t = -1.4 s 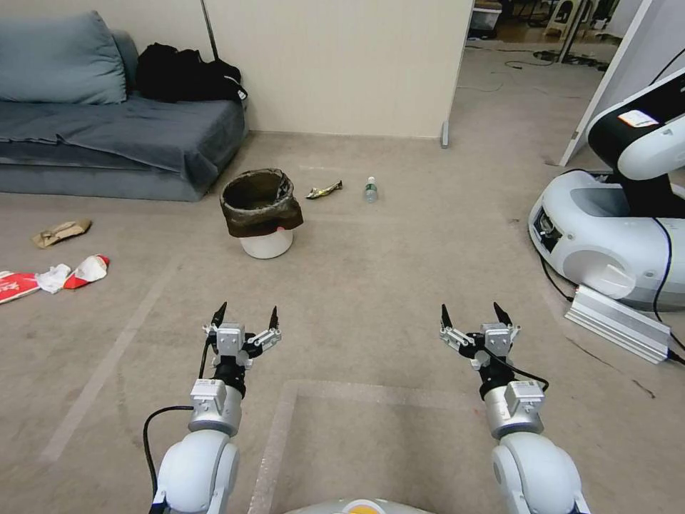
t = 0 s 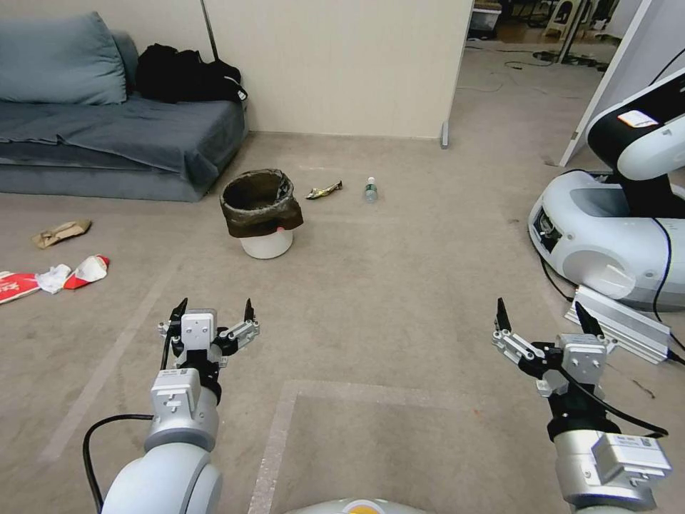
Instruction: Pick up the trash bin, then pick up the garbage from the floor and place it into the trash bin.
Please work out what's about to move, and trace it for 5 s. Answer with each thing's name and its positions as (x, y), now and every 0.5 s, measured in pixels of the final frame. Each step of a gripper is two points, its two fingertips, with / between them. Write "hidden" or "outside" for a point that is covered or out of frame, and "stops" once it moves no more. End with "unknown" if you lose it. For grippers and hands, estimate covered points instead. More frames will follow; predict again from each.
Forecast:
white trash bin with dark liner: (261, 213) (256, 225) (251, 236) (242, 259) (228, 300) (223, 314) (223, 313) (223, 313) (224, 313) (228, 313) (232, 314)
plastic bottle with green label: (370, 191) (370, 198) (370, 206) (371, 221) (375, 248) (376, 259) stops
gold foil snack wrapper: (324, 191) (323, 198) (321, 206) (319, 222) (317, 248) (316, 258) stops
robot's left gripper: (186, 301)/(247, 299) (185, 304)/(246, 301) (184, 306)/(245, 303) (181, 306)/(242, 302) (180, 306)/(241, 302) (179, 306)/(240, 302) (134, 286)/(199, 275) (126, 303)/(176, 282) (151, 325)/(196, 306) (164, 336)/(197, 319) (177, 331)/(188, 325)
robot's right gripper: (576, 305)/(501, 301) (568, 297)/(494, 294) (564, 298)/(491, 297) (563, 298)/(489, 297) (560, 299)/(487, 299) (557, 297)/(484, 299) (555, 297)/(482, 300) (550, 297)/(479, 300) (547, 300)/(478, 304) (540, 301)/(471, 306) (541, 297)/(471, 302)

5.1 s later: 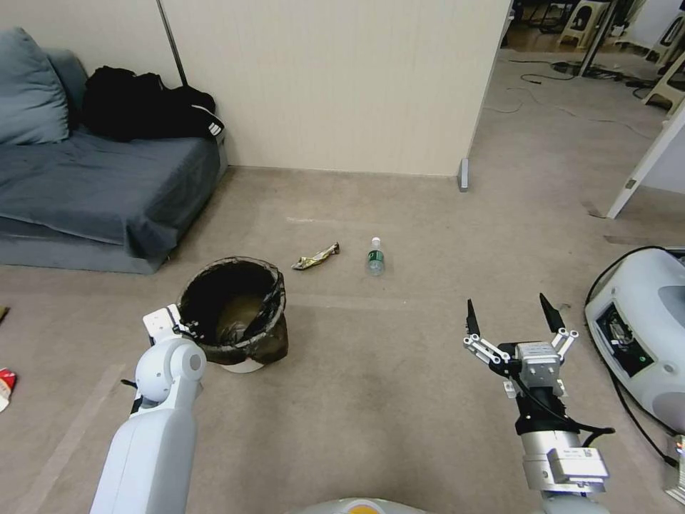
white trash bin with dark liner: (233, 314) (235, 318) (238, 323) (240, 328) (239, 330) (239, 330) (240, 328) (242, 326) stops
plastic bottle with green label: (376, 258) (376, 258) (376, 258) (376, 258) (377, 263) (380, 281) (383, 303) (385, 322) (391, 334) (409, 338) (455, 351)
gold foil snack wrapper: (316, 257) (316, 257) (316, 257) (316, 257) (316, 262) (317, 280) (316, 301) (315, 320) (319, 331) (336, 330) (379, 332)
robot's left gripper: (180, 329)/(186, 326) (183, 328)/(184, 328) (174, 293)/(174, 293) (170, 317)/(171, 317) (169, 322)/(170, 322) (170, 322)/(170, 322) (170, 322)/(170, 322) (172, 319)/(173, 319) (176, 317)/(176, 317) stops
robot's right gripper: (539, 297)/(470, 303) (547, 295)/(476, 301) (556, 289)/(482, 292) (548, 288)/(475, 292) (543, 291)/(471, 295) stops

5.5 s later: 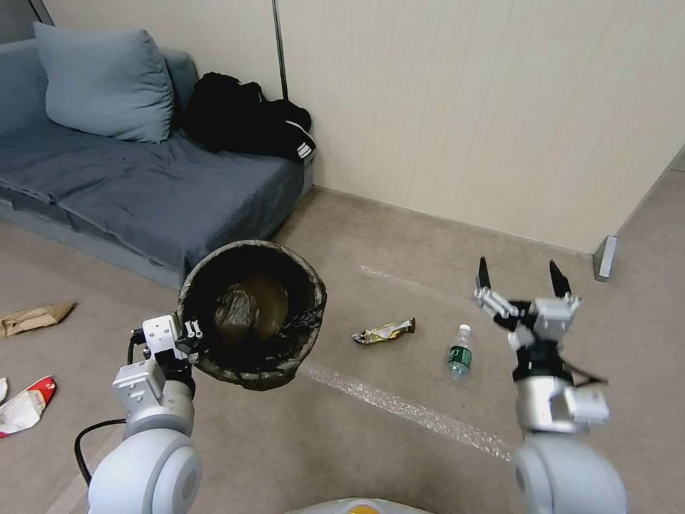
white trash bin with dark liner: (252, 315) (258, 321) (259, 321) (260, 320) (262, 320) (263, 320) (271, 325) (291, 340) (318, 358) (315, 350) (312, 347)
plastic bottle with green label: (460, 352) (460, 352) (460, 352) (460, 352) (459, 351) (457, 348) (452, 323) (417, 274) (306, 276) (290, 314) (304, 317)
robot's left gripper: (186, 306)/(186, 306) (194, 308)/(194, 308) (198, 308)/(198, 308) (196, 310)/(196, 310) (200, 310)/(200, 310) (199, 310)/(199, 310) (206, 310)/(206, 310) (232, 326)/(232, 326) (261, 341)/(261, 341) (259, 332)/(259, 332) (255, 328)/(255, 327)
robot's right gripper: (550, 266)/(483, 263) (515, 267)/(466, 261) (469, 303)/(429, 298) (464, 335)/(428, 333) (476, 347)/(439, 345) (465, 365)/(441, 362) (464, 363)/(454, 362) (431, 270)/(422, 271) (301, 286)/(289, 294) (290, 324)/(280, 333) (308, 321)/(298, 330)

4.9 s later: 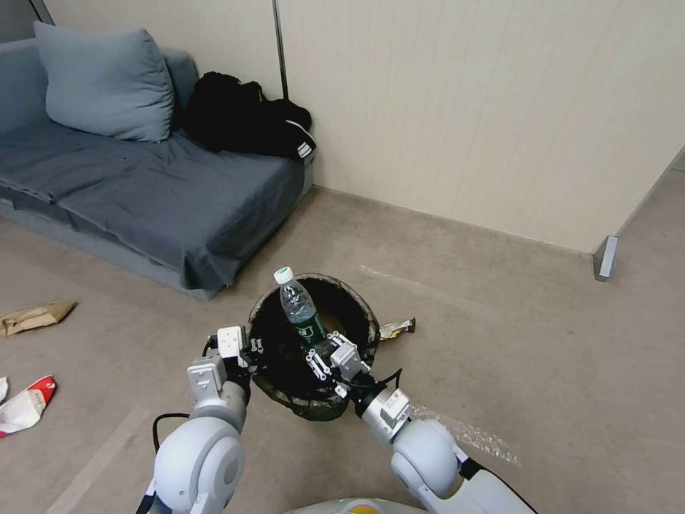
white trash bin with dark liner: (312, 347) (312, 347) (310, 347) (295, 345) (281, 338) (278, 332) stops
plastic bottle with green label: (303, 315) (307, 327) (303, 344) (288, 344) (275, 337) (273, 331) (276, 331) stops
gold foil snack wrapper: (384, 332) (384, 332) (384, 332) (384, 332) (384, 332) (384, 332) (398, 335) (426, 343) (447, 350) (447, 353) (453, 372)
robot's left gripper: (255, 328)/(256, 328) (254, 328)/(255, 328) (255, 328)/(255, 328) (248, 329)/(248, 329) (220, 322)/(220, 321) (220, 317)/(220, 317) stops
robot's right gripper: (306, 323)/(296, 331) (320, 318)/(295, 338) (328, 312)/(287, 345) (352, 250)/(301, 277) (466, 284)/(407, 287) (481, 301)/(424, 302) (479, 295)/(423, 296) (477, 293)/(421, 295) (479, 291)/(422, 292) stops

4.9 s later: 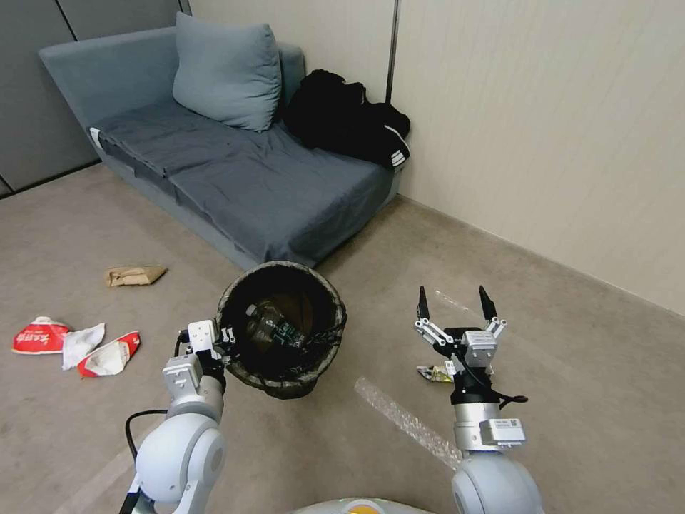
white trash bin with dark liner: (281, 330) (281, 330) (281, 330) (284, 332) (285, 333) (288, 337) (290, 339) stops
plastic bottle with green label: (276, 326) (276, 326) (276, 326) (278, 329) (279, 330) (282, 333) (283, 336) stops
robot's left gripper: (224, 315)/(224, 315) (224, 315)/(224, 315) (224, 314)/(224, 314) (225, 316)/(226, 316) (227, 318)/(227, 318) (230, 322)/(231, 321) (234, 324)/(234, 324) stops
robot's right gripper: (480, 289)/(423, 290) (492, 279)/(433, 280) (499, 271)/(440, 273) (504, 266)/(451, 269) (483, 295)/(438, 298) (466, 318)/(425, 322) (456, 331)/(418, 339) (465, 323)/(438, 349) (462, 332)/(444, 365) (449, 351)/(434, 385) (442, 356)/(426, 387)

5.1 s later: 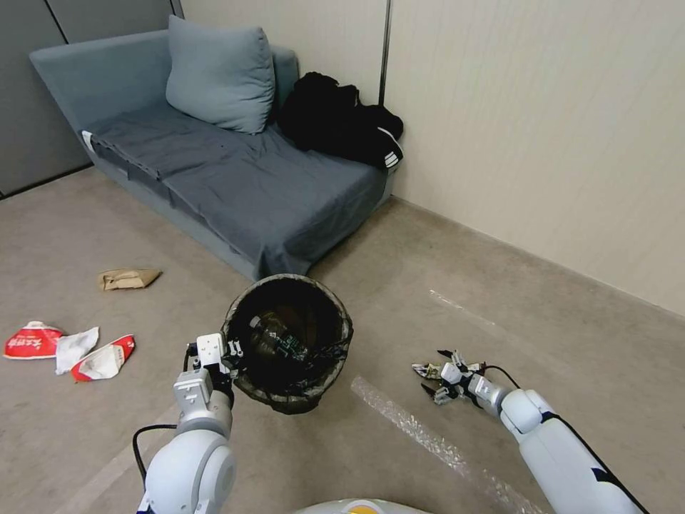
white trash bin with dark liner: (287, 343) (288, 343) (289, 343) (290, 344) (292, 345) (293, 346) (300, 349) (311, 355) stops
plastic bottle with green label: (279, 339) (281, 340) (282, 340) (284, 341) (285, 342) (285, 342) (293, 349) (306, 360) (305, 359) (302, 356) (301, 354)
gold foil snack wrapper: (447, 373) (447, 370) (446, 367) (444, 360) (440, 334) (435, 307) (381, 305) (293, 319) (283, 324) (292, 326) (289, 329)
robot's left gripper: (230, 327)/(230, 327) (230, 329)/(230, 329) (230, 327)/(230, 327) (233, 328)/(233, 328) (234, 329)/(235, 328) (235, 328)/(235, 328) (246, 333)/(246, 333) (256, 336)/(256, 336) (254, 335)/(255, 335) stops
robot's right gripper: (443, 357)/(427, 388) (447, 359)/(430, 388) (456, 362)/(436, 389) (464, 361)/(447, 374) (458, 364)/(454, 366) (447, 343)/(447, 343) (343, 295)/(343, 296) (264, 342)/(264, 342) (292, 343)/(292, 343) (306, 337)/(300, 344) (317, 331)/(291, 361)

